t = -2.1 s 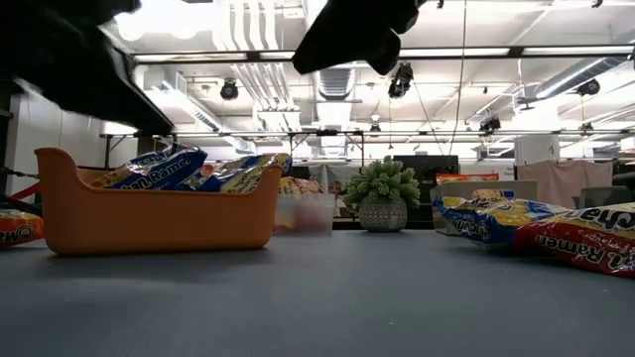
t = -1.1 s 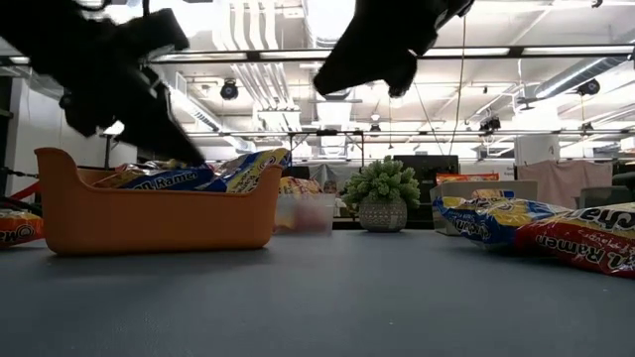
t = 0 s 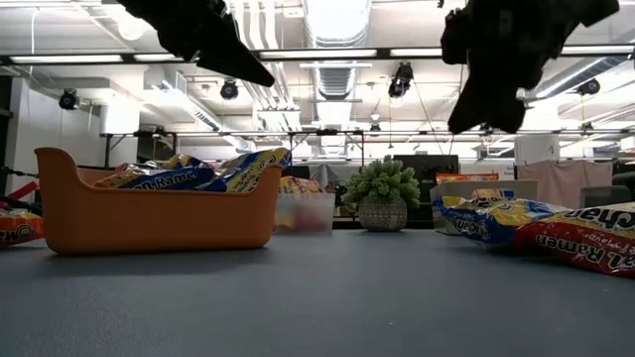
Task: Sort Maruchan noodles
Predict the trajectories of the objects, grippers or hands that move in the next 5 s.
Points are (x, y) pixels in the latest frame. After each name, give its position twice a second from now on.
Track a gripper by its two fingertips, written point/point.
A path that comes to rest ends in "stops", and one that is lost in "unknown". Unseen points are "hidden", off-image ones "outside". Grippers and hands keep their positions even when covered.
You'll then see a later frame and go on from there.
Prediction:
blue ramen packet: (506, 222) (506, 222) (506, 222) (506, 222) (417, 224) (402, 224) stops
robot's left gripper: (271, 82)/(271, 83) (270, 82)/(270, 82) (269, 83)/(269, 84) (269, 83)/(269, 84) (273, 77)/(273, 78) (312, 54)/(313, 54) (358, 64)/(360, 63) (424, 92)/(427, 92) (480, 160)/(483, 161) (483, 188)/(486, 190) (480, 214)/(484, 216)
robot's right gripper: (451, 126)/(451, 128) (555, 105)/(556, 107) outside outside (545, 160)/(547, 162) (550, 147)/(551, 149) (576, 150)/(577, 151) (580, 169)/(581, 170) (577, 169)/(580, 171) (568, 168)/(585, 184) (544, 194)/(567, 211)

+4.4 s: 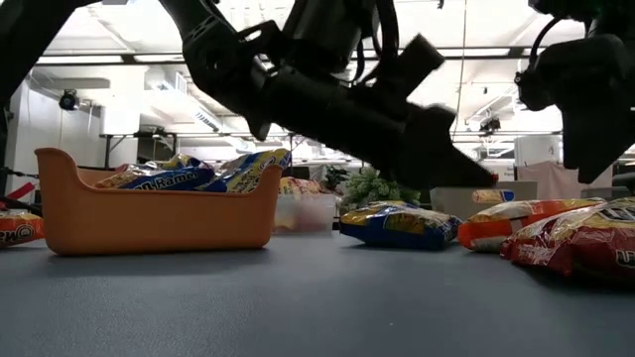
orange ramen packet: (534, 225) (533, 223) (533, 221) (527, 212) (511, 191) (496, 170) (453, 111) (459, 107) (471, 151) (472, 170) (471, 181)
robot's left gripper: (485, 176)/(488, 177) (481, 211)/(485, 213) (475, 223)/(478, 225) (472, 228)/(475, 230) (473, 226)/(477, 228) (458, 171)/(461, 172) (398, 78)/(399, 78) outside outside outside outside
robot's right gripper: (578, 165)/(592, 178) (546, 191)/(568, 209) (537, 194)/(560, 215) (501, 170)/(524, 216) (505, 179)/(515, 200) (486, 154)/(489, 163) (437, 79)/(438, 86) (451, 83)/(452, 86) (458, 142)/(459, 142) (456, 160)/(456, 160) (459, 174)/(460, 173)

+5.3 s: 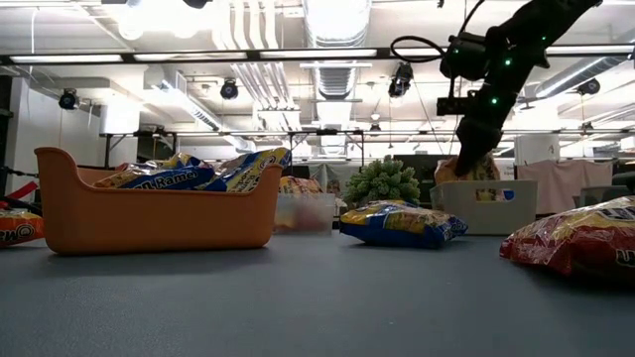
orange ramen packet: (5, 228) (5, 228) (5, 228) (5, 228) (5, 228) (5, 228) (5, 228) (5, 228) (5, 228) (7, 227) (15, 238)
robot's left gripper: outside outside outside outside (201, 35)/(201, 29) (114, 32)/(113, 24) outside outside outside outside (9, 119)/(9, 119)
robot's right gripper: (459, 174)/(459, 173) (461, 172)/(463, 168) (450, 145)/(454, 142) (421, 113)/(424, 115) (391, 61)/(392, 65) (391, 76)/(391, 80) stops

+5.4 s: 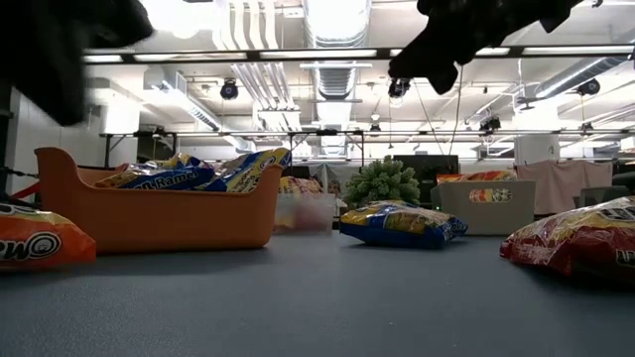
orange ramen packet: (16, 238) (18, 238) (69, 241) (78, 247) (86, 253) (93, 255) (98, 254) (104, 254) (116, 251) (127, 247) (139, 244)
robot's left gripper: (71, 120)/(71, 120) outside (80, 163)/(80, 163) outside outside outside outside (38, 210)/(38, 210) (45, 183)/(45, 183) (14, 187)/(14, 187) outside
robot's right gripper: (389, 67)/(389, 72) (393, 57)/(392, 63) (393, 57)/(392, 63) (406, 84)/(407, 95) (339, 98)/(344, 112) (287, 146)/(293, 161) (275, 153)/(282, 166) (257, 114)/(277, 156) (287, 156)/(315, 196) (286, 175)/(315, 210) (281, 172)/(310, 213)

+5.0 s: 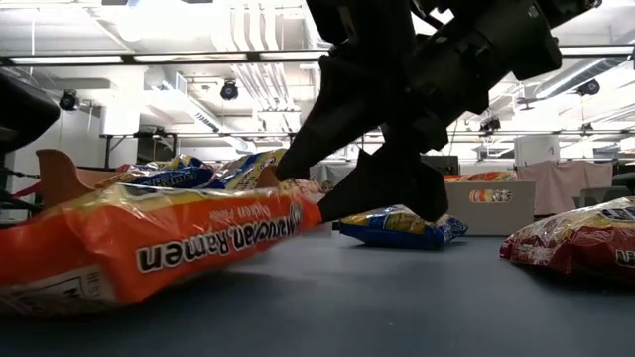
orange ramen packet: (139, 244) (142, 246) (144, 248) (150, 239) (154, 204) (162, 150) (202, 92) (356, 37) (445, 69) (476, 120) (472, 147)
robot's left gripper: outside outside outside outside outside outside (48, 13)/(48, 13) outside outside outside outside
robot's right gripper: (281, 172)/(310, 213) (265, 146)/(295, 195) (270, 146)/(300, 198) (209, 177)/(241, 241) (205, 161)/(225, 206) (207, 139)/(222, 176) (250, 33)/(258, 69) (389, 1)/(390, 18) (461, 44)/(464, 49) (490, 109)/(492, 108) (480, 127)/(482, 124)

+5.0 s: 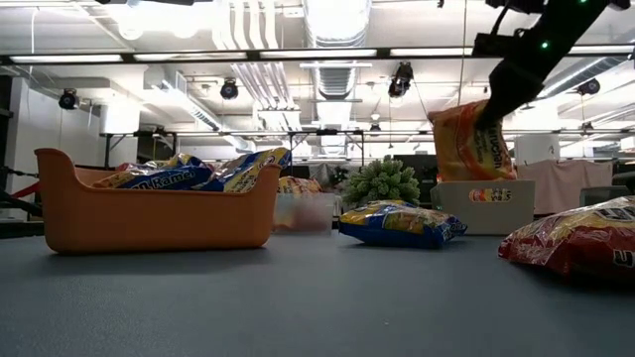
dark red ramen packet: (598, 240) (598, 240) (598, 240) (598, 240) (598, 240) (598, 240) (598, 240) (598, 240) (580, 239) (517, 238) (486, 238)
orange ramen packet: (472, 147) (471, 159) (476, 181) stops
robot's right gripper: (480, 127)/(482, 124) (478, 145)/(479, 141) (478, 148)/(480, 142) (478, 137)/(484, 128) (449, 89)/(459, 88) (448, 44)/(454, 62) outside/(489, 30) outside outside (592, 158)/(593, 166) (581, 101)/(579, 110)

